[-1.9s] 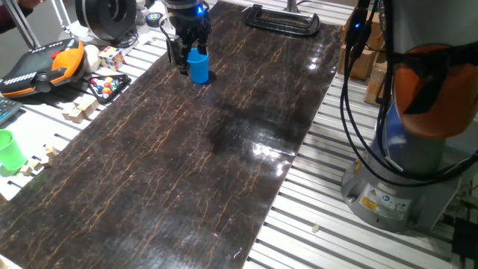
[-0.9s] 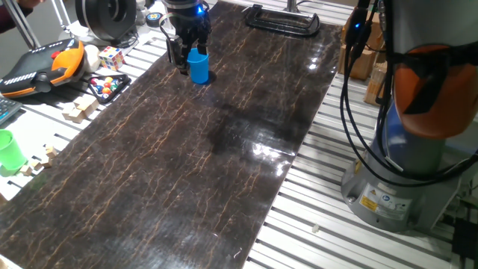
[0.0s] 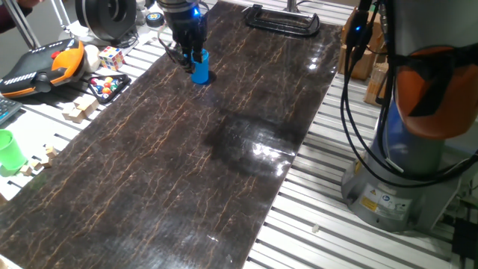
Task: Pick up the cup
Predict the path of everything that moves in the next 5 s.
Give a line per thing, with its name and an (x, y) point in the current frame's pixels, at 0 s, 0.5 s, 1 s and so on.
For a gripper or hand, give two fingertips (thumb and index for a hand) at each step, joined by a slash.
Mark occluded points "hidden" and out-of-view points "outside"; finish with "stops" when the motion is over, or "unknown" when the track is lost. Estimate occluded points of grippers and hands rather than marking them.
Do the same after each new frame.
gripper: (190, 71)/(199, 61) (196, 67)/(196, 67) (195, 66)/(195, 66) (193, 68)/(193, 68) (194, 65)/(194, 65) (196, 65)/(196, 65) (205, 62)/(205, 62) (204, 62)/(204, 62) (199, 62)/(199, 62) (196, 64)/(196, 64) (193, 65)/(193, 65)

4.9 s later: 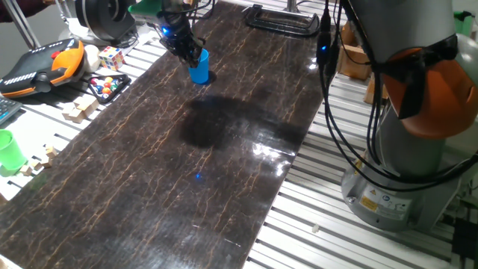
gripper: (193, 65)/(193, 65) (193, 65)/(193, 65) (193, 65)/(193, 65) (191, 66)/(191, 66) (189, 69)/(189, 69) (185, 72)/(185, 72) (184, 72)/(184, 72) (183, 69)/(190, 71) (178, 68)/(195, 73) (175, 67)/(200, 73) (178, 68)/(202, 74)

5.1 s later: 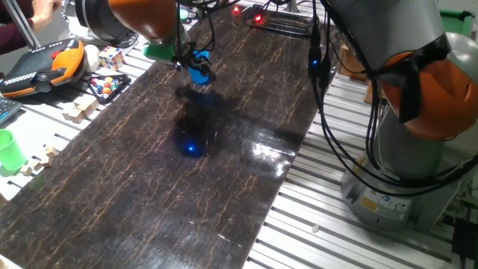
human hand: (57, 7)/(61, 2) (58, 7)/(62, 2) (52, 3)/(58, 0) (50, 3)/(55, 0) (48, 2)/(52, 0) (47, 2)/(51, 0) stops
gripper: (178, 68)/(203, 74) (179, 67)/(204, 74) (180, 68)/(204, 73) (180, 67)/(204, 74) (179, 69)/(203, 75) (181, 68)/(204, 75) (183, 65)/(206, 71) (183, 64)/(207, 70) (184, 63)/(207, 69) (185, 63)/(207, 68) (189, 65)/(204, 67)

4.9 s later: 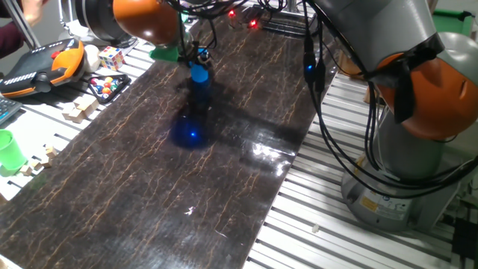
blue plastic cup: (199, 65) (199, 64) (195, 64) (192, 65) (190, 66) (190, 66) (189, 64) (189, 60) stops
human hand: (44, 2)/(48, 0) (43, 2)/(46, 0) outside outside outside outside outside (21, 10)/(22, 2) (10, 28)/(11, 30) outside outside
gripper: (188, 64)/(205, 67) (189, 64)/(203, 66) (186, 63)/(200, 66) (178, 61)/(200, 65) (178, 62)/(198, 66) (177, 61)/(198, 65) (176, 59)/(197, 63) (176, 56)/(197, 59) stops

